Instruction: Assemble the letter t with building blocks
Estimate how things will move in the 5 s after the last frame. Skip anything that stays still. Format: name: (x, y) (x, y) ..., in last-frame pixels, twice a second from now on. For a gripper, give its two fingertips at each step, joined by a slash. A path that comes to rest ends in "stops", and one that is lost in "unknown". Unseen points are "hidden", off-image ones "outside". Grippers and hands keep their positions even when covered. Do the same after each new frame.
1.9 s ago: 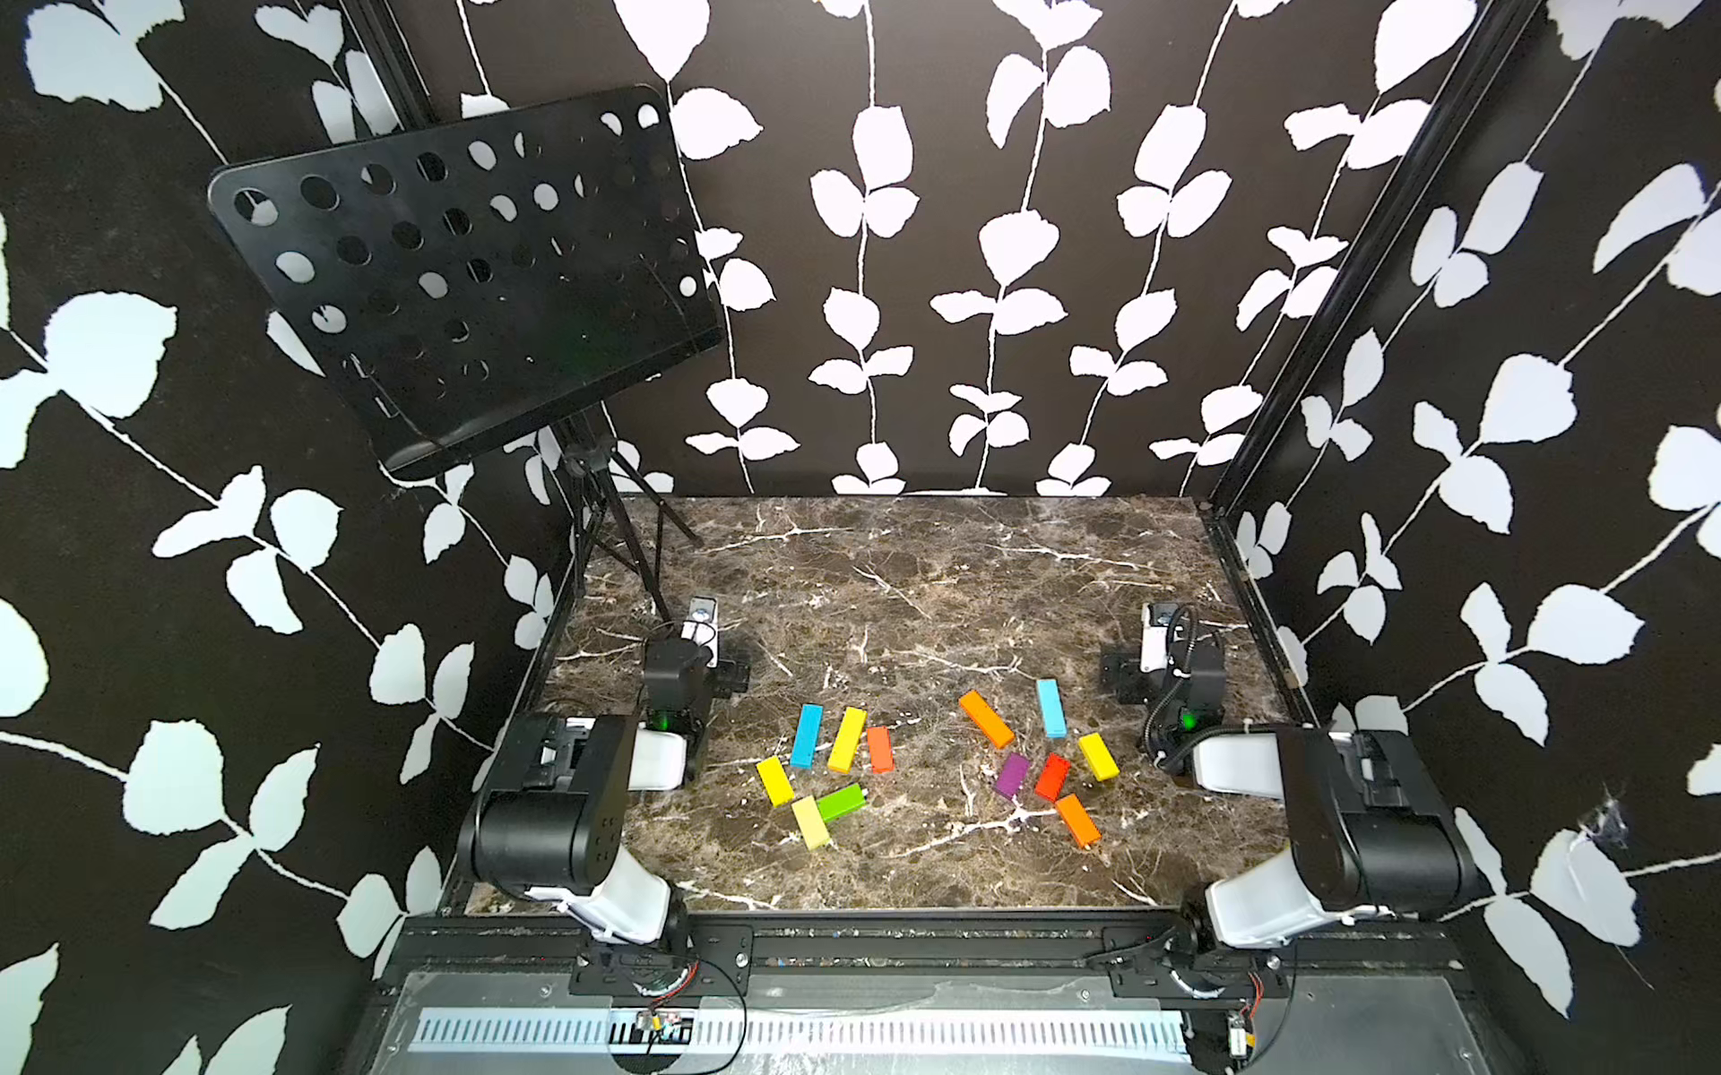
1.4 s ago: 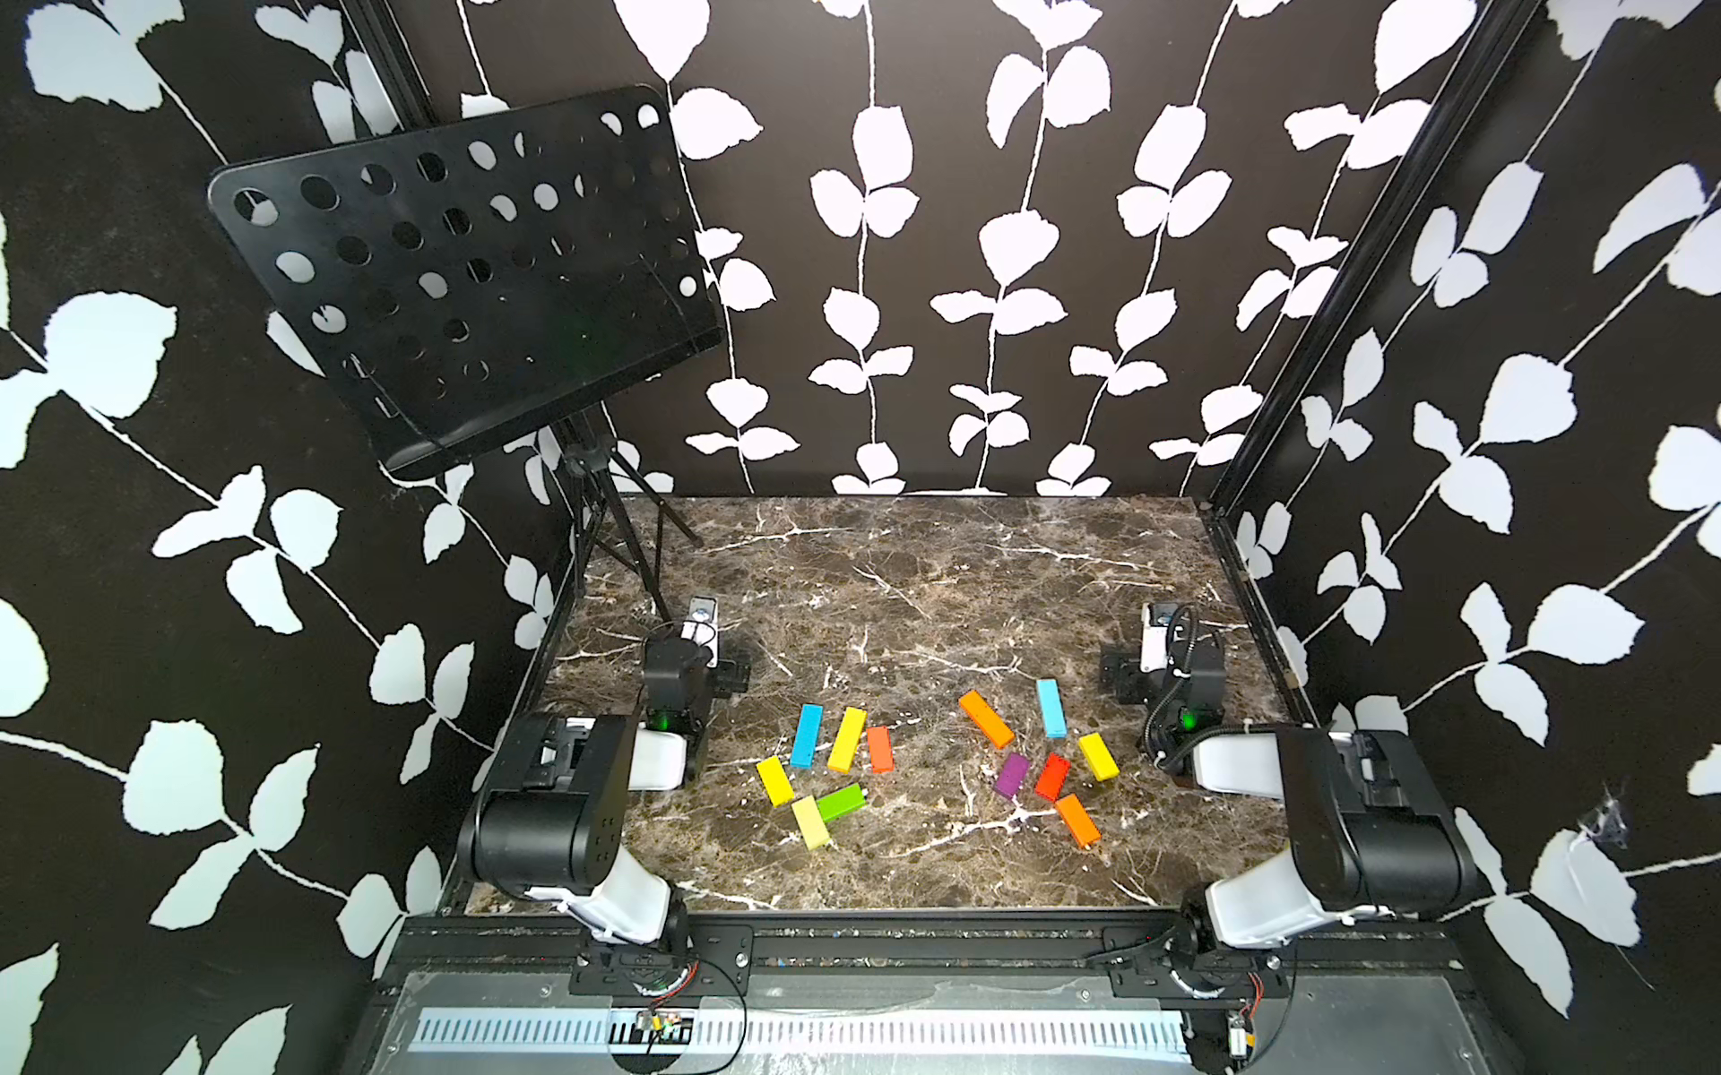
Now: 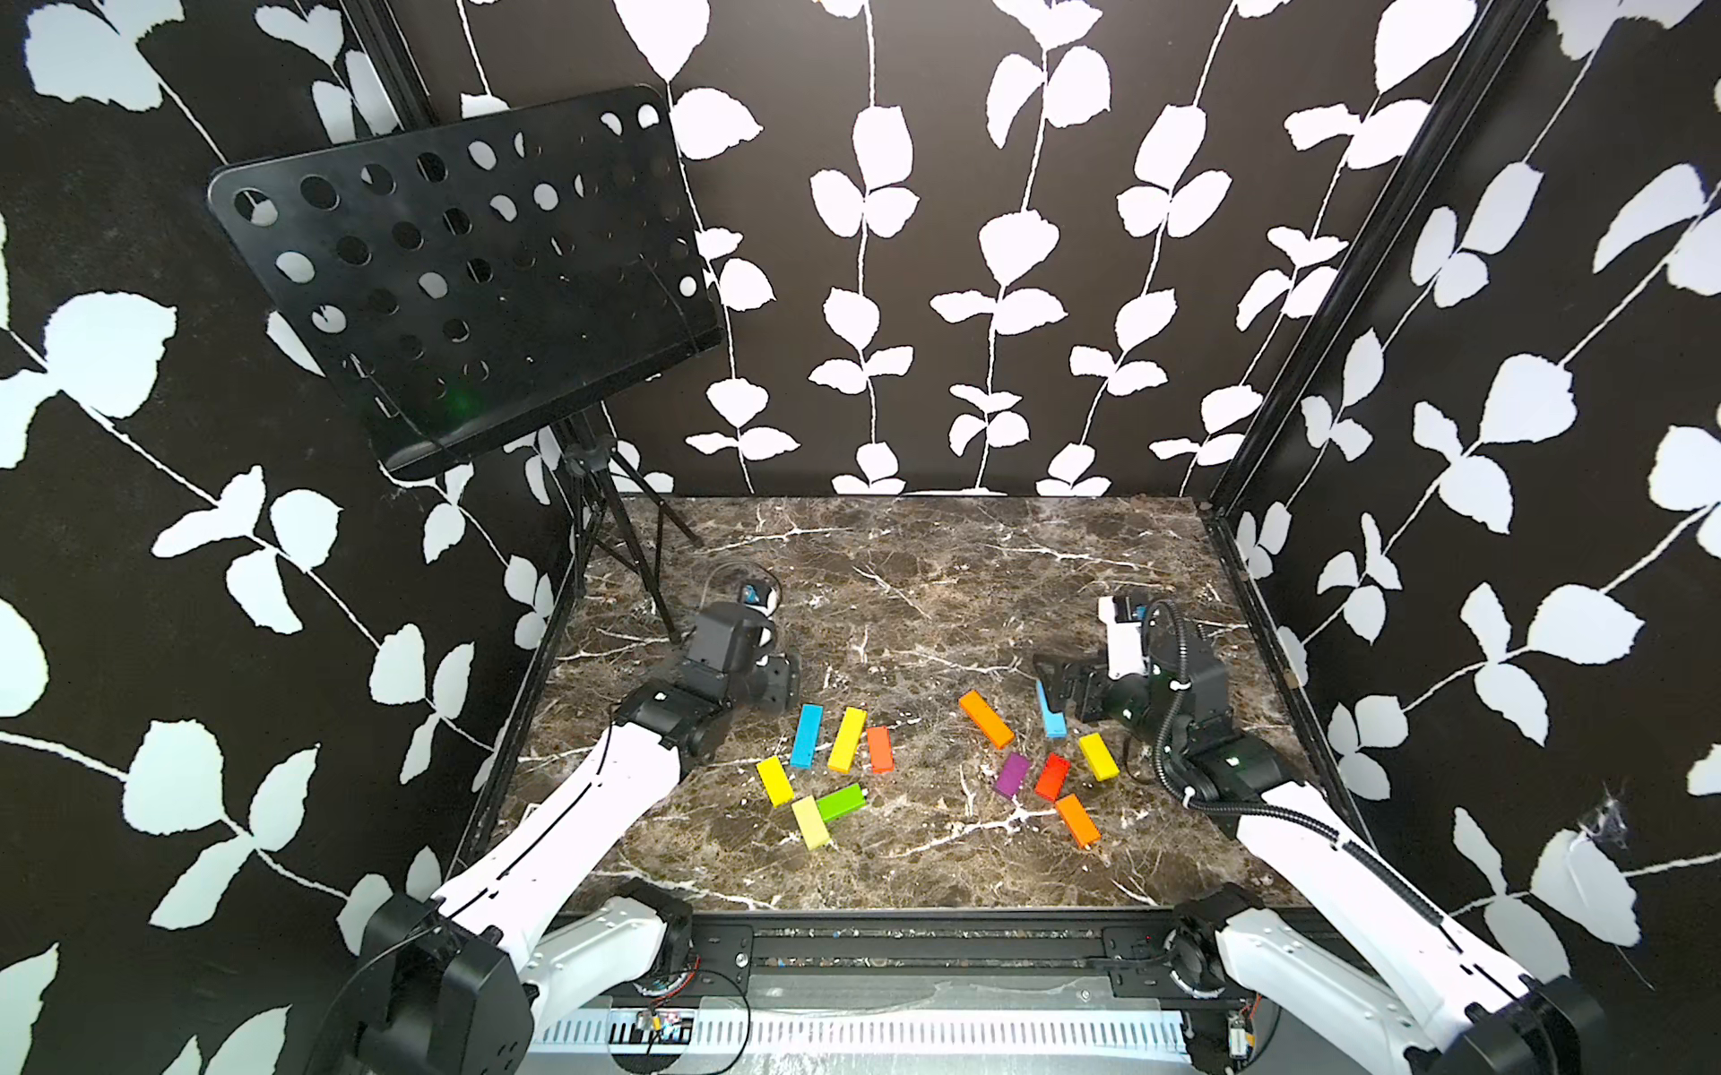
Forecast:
teal blue block: (807, 736) (807, 736) (807, 736) (807, 736) (807, 736) (807, 736) (814, 711) (823, 678) (832, 646) stops
robot's left gripper: (751, 662)/(800, 668) (786, 719)/(831, 726) (788, 722)/(829, 728) (788, 733)/(826, 738) (791, 742)/(819, 746) (799, 742)/(817, 744) (815, 686)/(832, 687) (824, 654)/(840, 654) stops
robot's right gripper: (1031, 661)/(1086, 655) (1000, 710)/(1053, 702) (990, 721)/(1041, 716) (921, 737)/(968, 726) (880, 745)/(927, 733) (880, 743)/(929, 729) (893, 691)/(943, 681) (890, 672)/(938, 664) stops

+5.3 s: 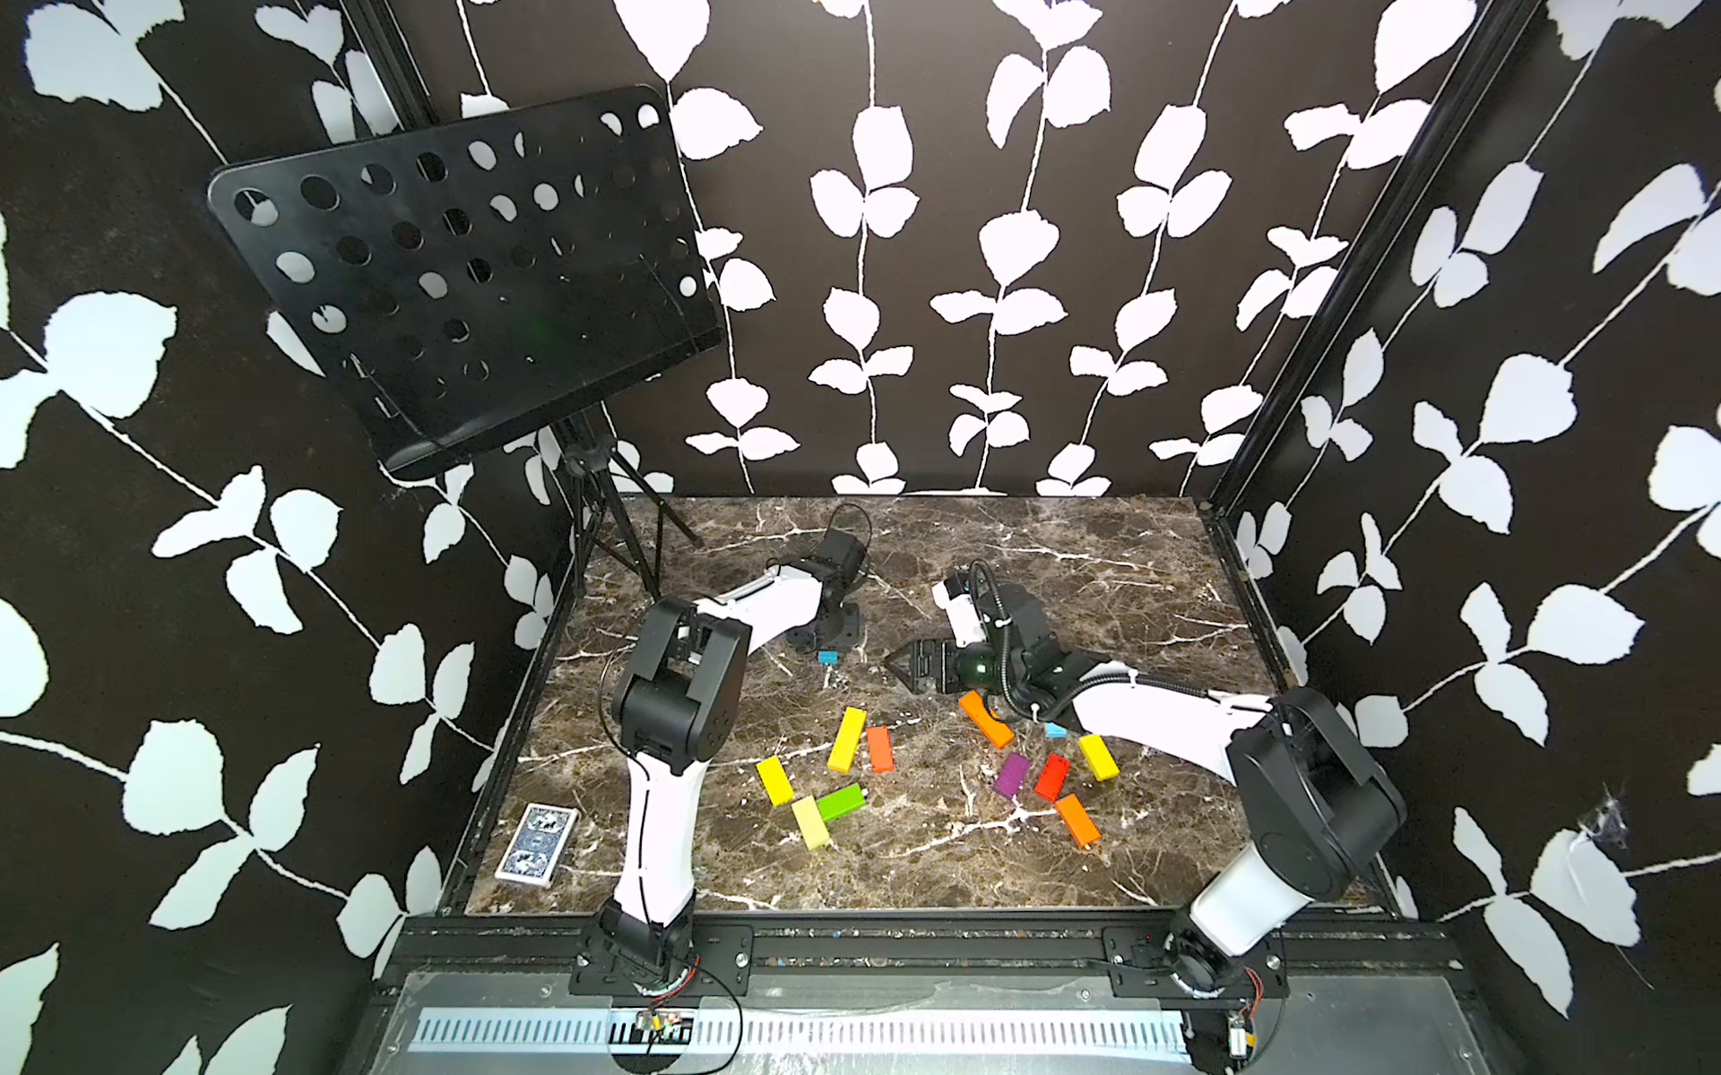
robot's left gripper: (818, 643)/(839, 642) (815, 643)/(842, 643) (813, 643)/(846, 643) (804, 633)/(864, 636) (795, 641)/(857, 648) (794, 707)/(858, 721) (758, 788)/(816, 787) (751, 796)/(800, 787) (754, 791)/(804, 780) (754, 794)/(794, 784) (764, 792)/(787, 787)
robot's right gripper: (888, 664)/(931, 661) (888, 664)/(930, 662) (891, 668)/(934, 665) (907, 685)/(958, 681) (935, 690)/(996, 683) (918, 729)/(975, 717) (885, 776)/(941, 756) (860, 793)/(919, 761) (888, 774)/(948, 754) (883, 771)/(939, 751) (884, 758)/(943, 739)

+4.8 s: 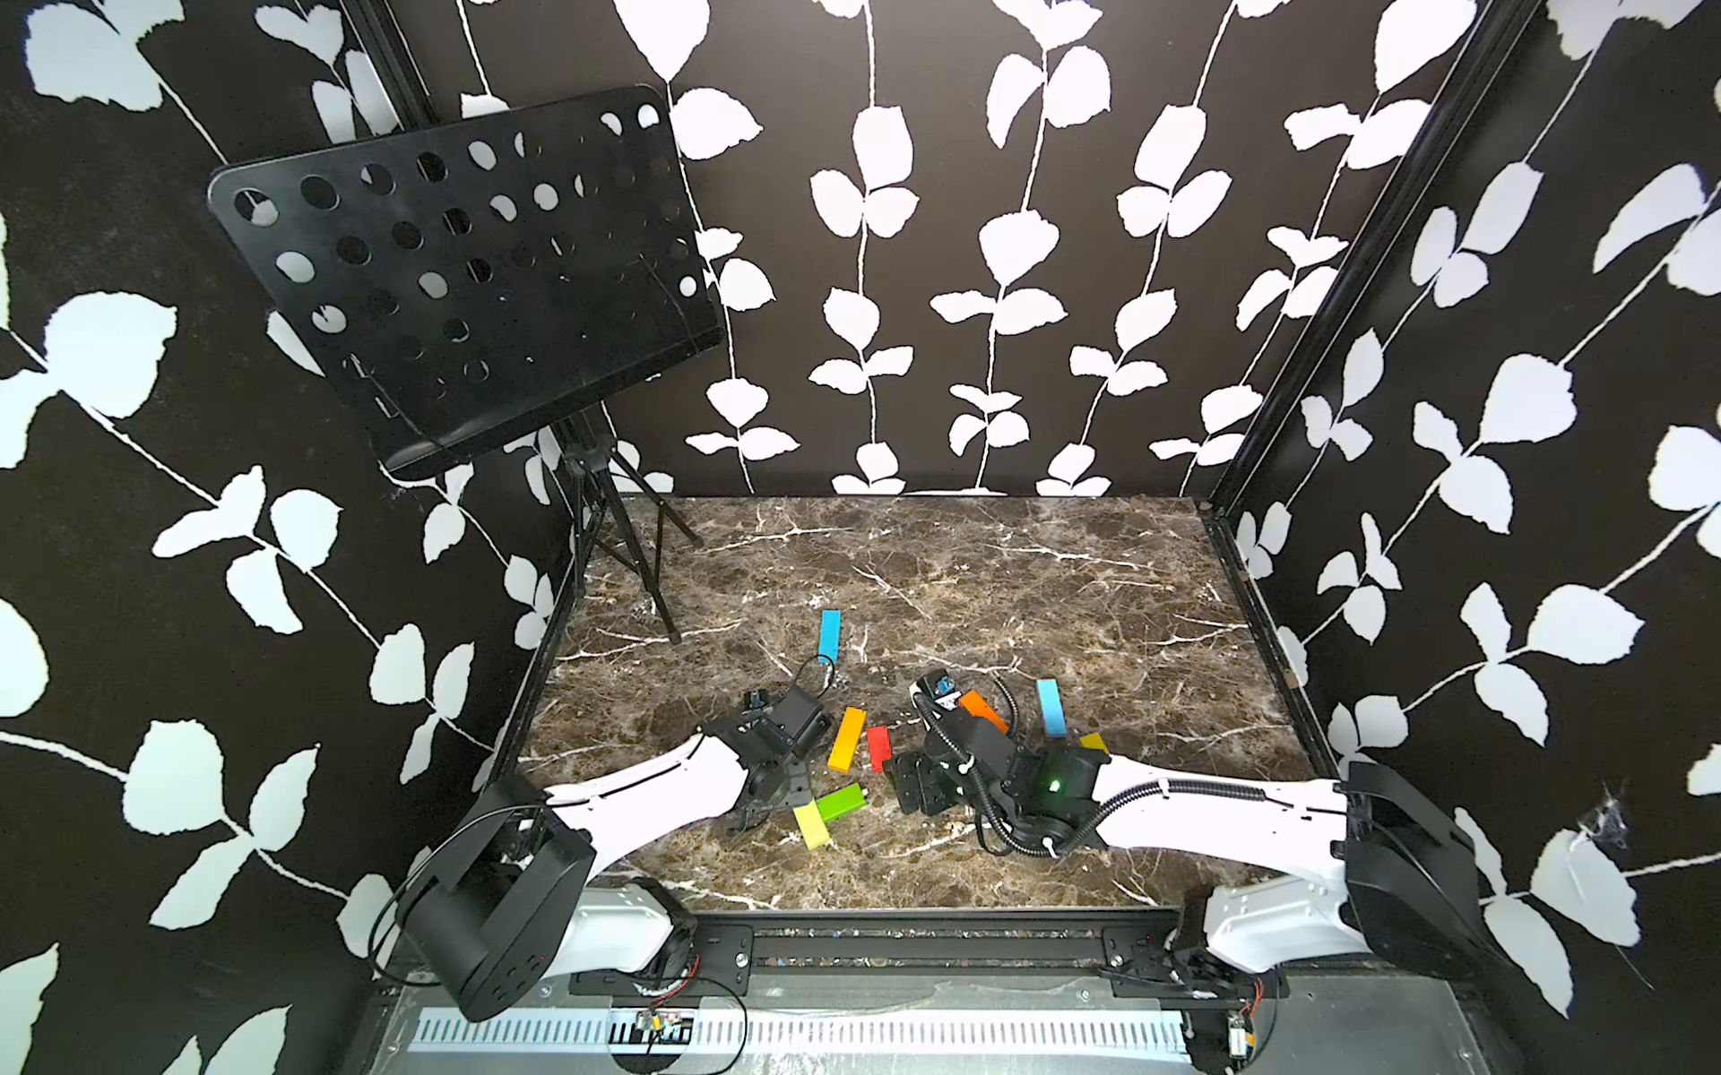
robot's left gripper: (759, 794)/(792, 786) (763, 789)/(782, 785) (771, 712)/(789, 715) (776, 654)/(792, 661) (784, 631)/(796, 642) (794, 618)/(800, 633) (793, 635)/(793, 651) stops
robot's right gripper: (885, 765)/(936, 747) (889, 755)/(950, 734) (902, 727)/(958, 723) (890, 694)/(947, 684) (901, 688)/(958, 679) stops

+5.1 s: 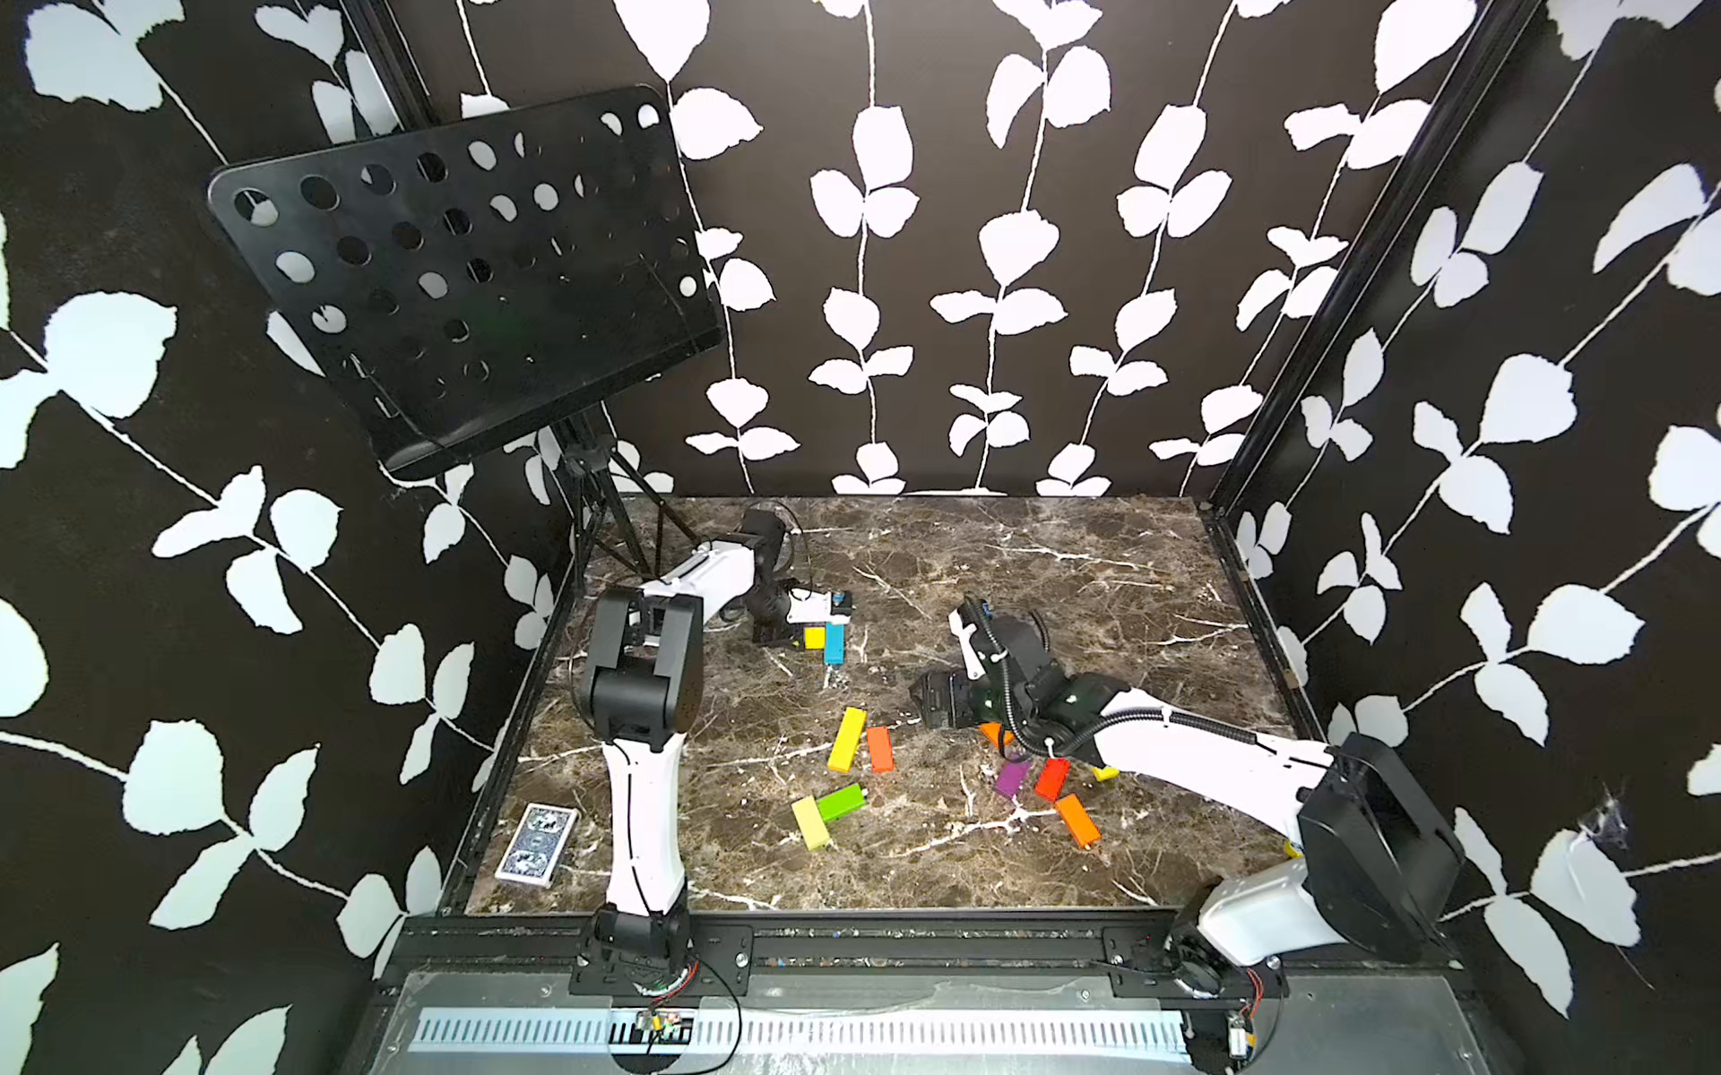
robot's left gripper: (805, 633)/(805, 648) (806, 633)/(805, 647) (810, 617)/(808, 661) (812, 595)/(813, 648) (793, 557)/(806, 573) (785, 631)/(785, 631) stops

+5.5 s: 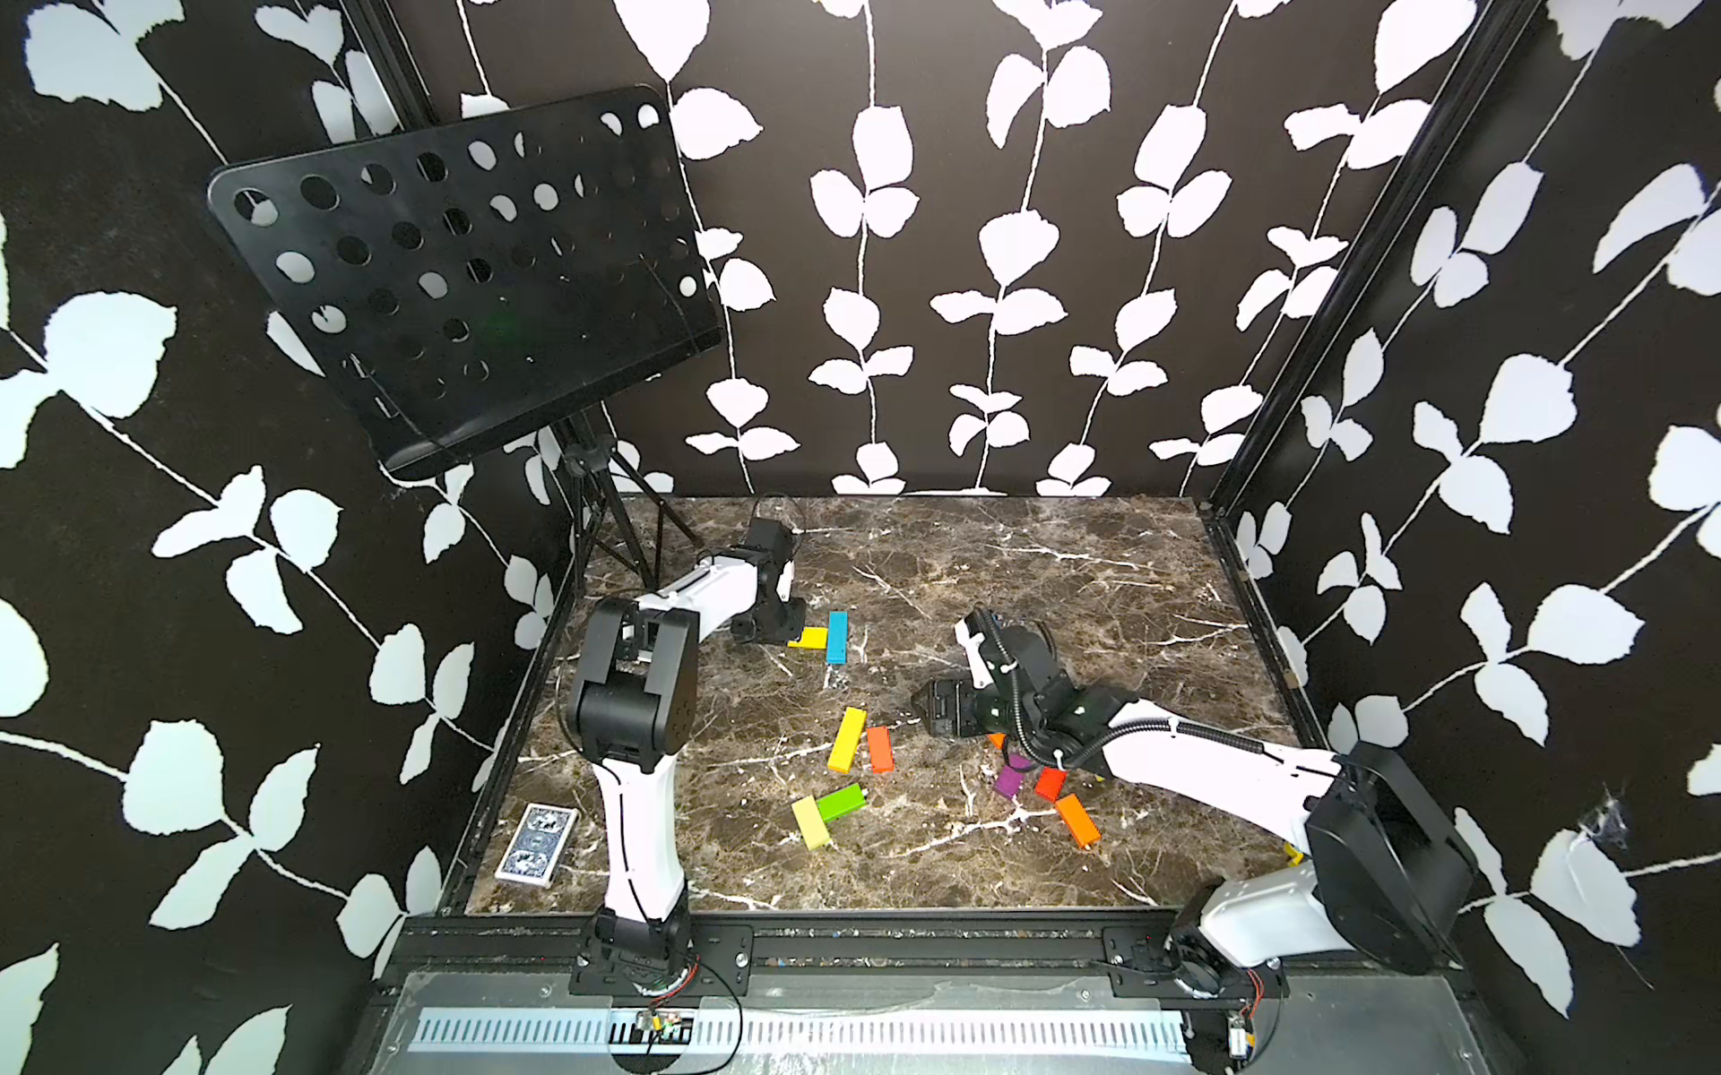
short red-orange block: (879, 750) (879, 750) (879, 750) (879, 750) (879, 750) hidden hidden hidden hidden hidden (893, 708)
robot's left gripper: (780, 639)/(786, 639) (781, 641)/(787, 641) (781, 641)/(788, 642) (753, 638)/(783, 641) (740, 653)/(800, 657) (748, 693)/(808, 693) (756, 707)/(814, 706) (756, 709)/(814, 708) (756, 710)/(814, 709) (759, 713)/(816, 711) (775, 672)/(827, 664)
robot's right gripper: (915, 700)/(965, 698) (915, 703)/(966, 700) (915, 703)/(966, 700) (919, 706)/(970, 701) (881, 737)/(924, 723) (861, 748)/(896, 735) (868, 756)/(899, 745) (865, 756)/(894, 746) (871, 757)/(893, 749) (876, 751)/(890, 747) (901, 713)/(914, 706)

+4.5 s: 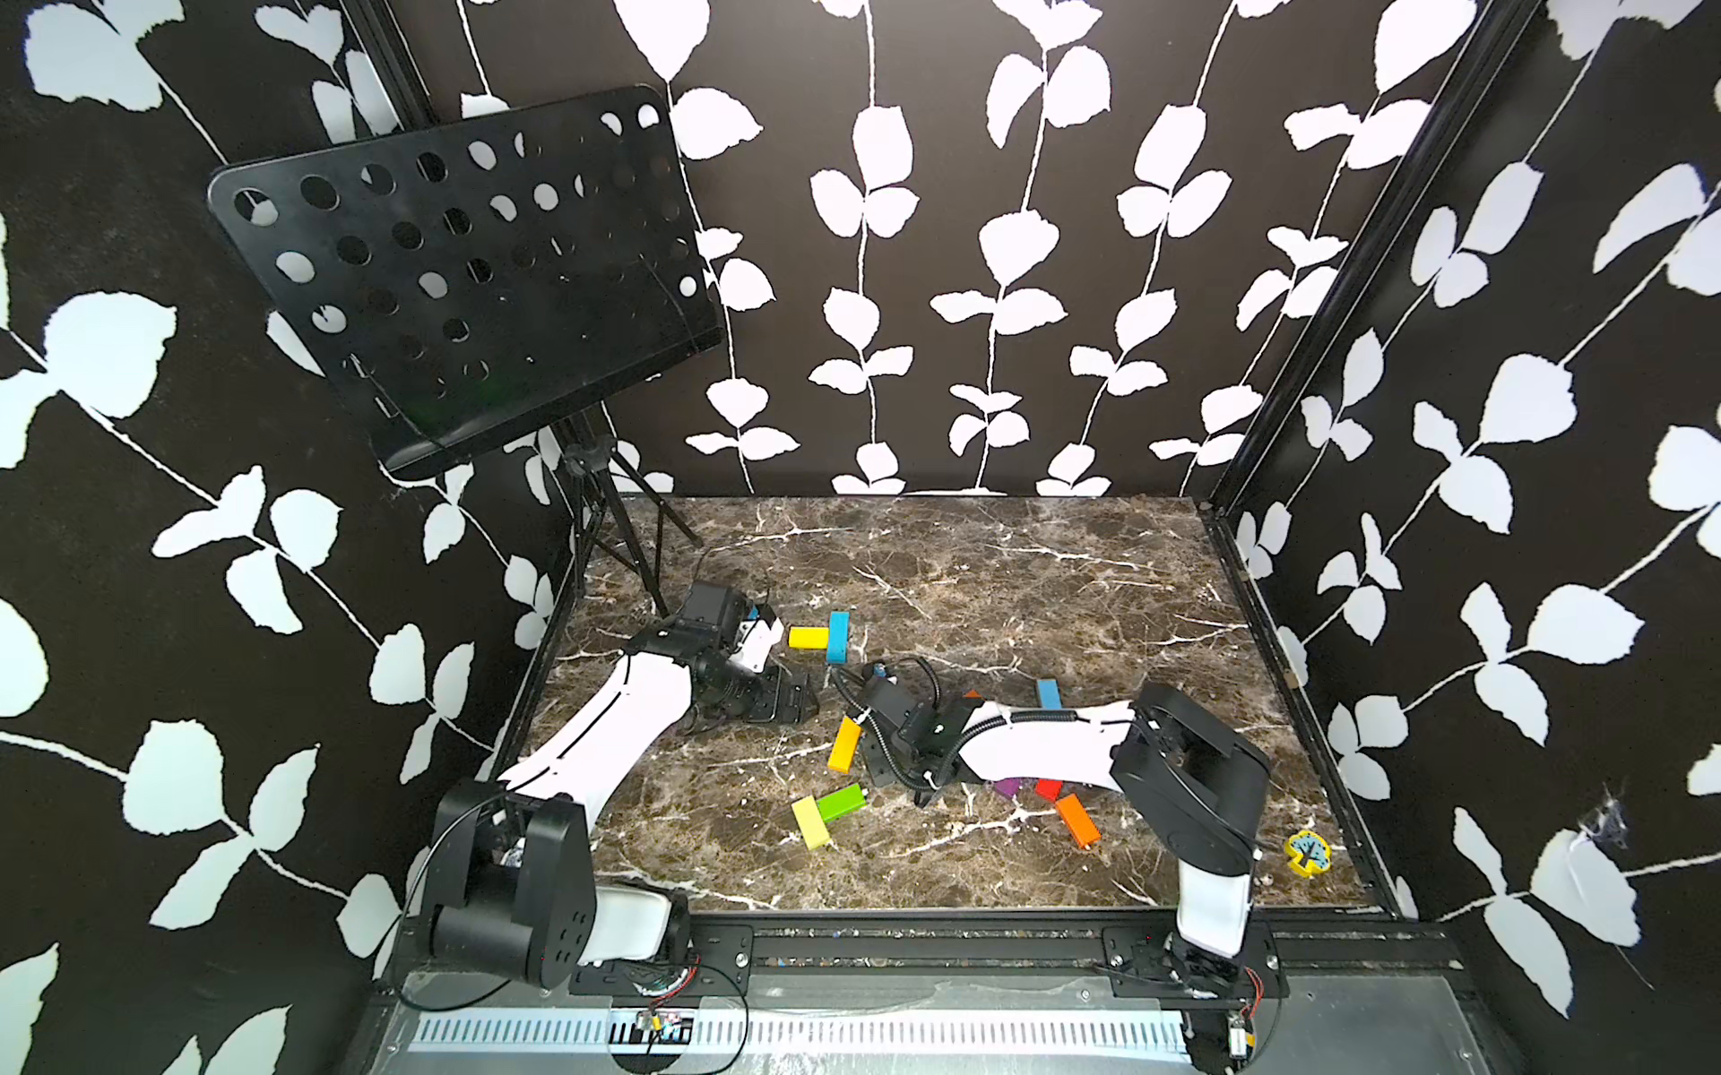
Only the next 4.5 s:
short red-orange block: hidden (891, 703) (877, 646) stops
robot's left gripper: (759, 712)/(816, 709) (775, 670)/(826, 661) (763, 649)/(814, 630) (754, 632)/(805, 614) (731, 633)/(781, 612) (727, 637)/(777, 615) (728, 639)/(777, 618) (731, 641)/(779, 620) (738, 638)/(785, 617) (770, 630)/(818, 625)
robot's right gripper: (877, 750)/(892, 745) (898, 709)/(911, 701) (868, 642)/(875, 631) (873, 637)/(879, 625) (872, 647)/(877, 635) (871, 646)/(875, 634) (870, 650)/(874, 638) (867, 656)/(875, 630) (876, 651)/(892, 619) (918, 653)/(946, 646)

